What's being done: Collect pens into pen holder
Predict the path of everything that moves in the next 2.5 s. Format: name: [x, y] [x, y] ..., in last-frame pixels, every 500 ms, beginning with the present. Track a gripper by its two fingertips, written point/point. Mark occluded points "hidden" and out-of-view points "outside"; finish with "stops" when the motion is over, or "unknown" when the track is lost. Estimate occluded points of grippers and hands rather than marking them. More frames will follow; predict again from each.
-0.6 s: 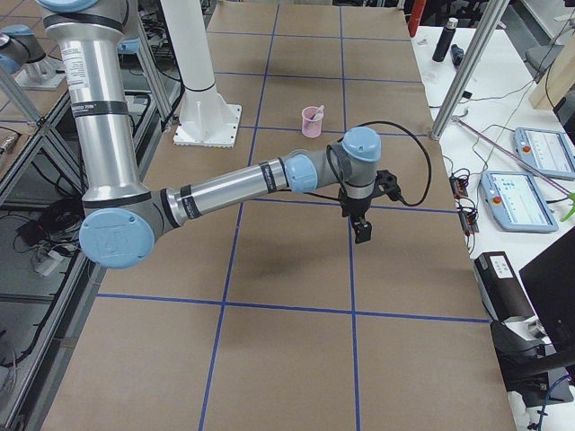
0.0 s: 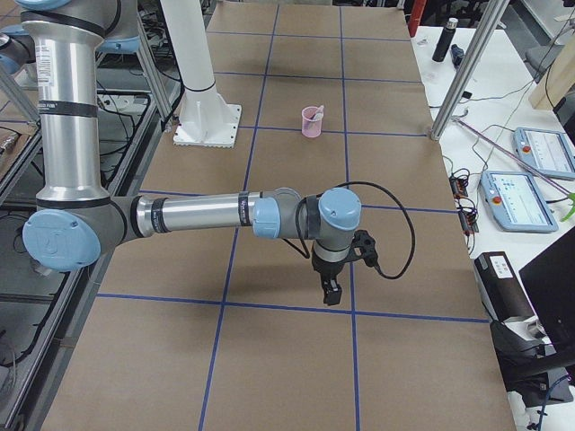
robot's right gripper: [317, 272]/[327, 302] [301, 287]/[307, 318] [300, 293]/[303, 327] [299, 301]/[303, 335] stops

